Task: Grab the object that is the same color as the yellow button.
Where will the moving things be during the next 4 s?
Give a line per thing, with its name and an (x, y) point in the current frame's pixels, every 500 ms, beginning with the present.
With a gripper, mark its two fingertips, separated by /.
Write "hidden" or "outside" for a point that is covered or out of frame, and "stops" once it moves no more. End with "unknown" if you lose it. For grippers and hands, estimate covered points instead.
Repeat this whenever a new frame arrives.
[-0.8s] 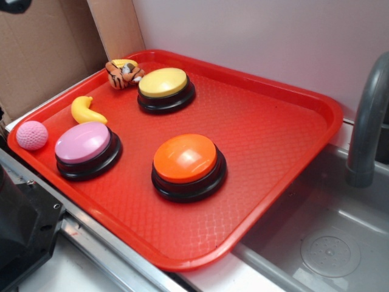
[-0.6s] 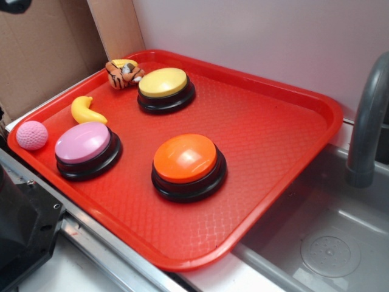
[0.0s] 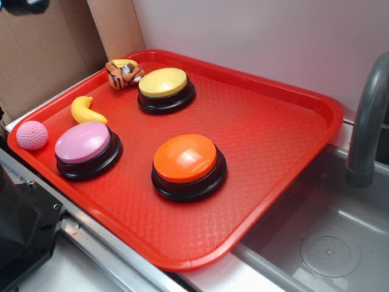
yellow toy banana: (86, 112) (86, 112) (86, 112) (86, 112) (87, 112) (89, 110) (91, 108) (108, 72) (134, 60)
robot's right gripper: outside/(36, 13) (19, 50)/(66, 45) (43, 86)/(87, 77) (63, 116)/(103, 106) (73, 124)/(111, 114) (80, 125)/(108, 117) (78, 117)/(103, 111) (92, 80)/(120, 77) (121, 70)/(148, 73)

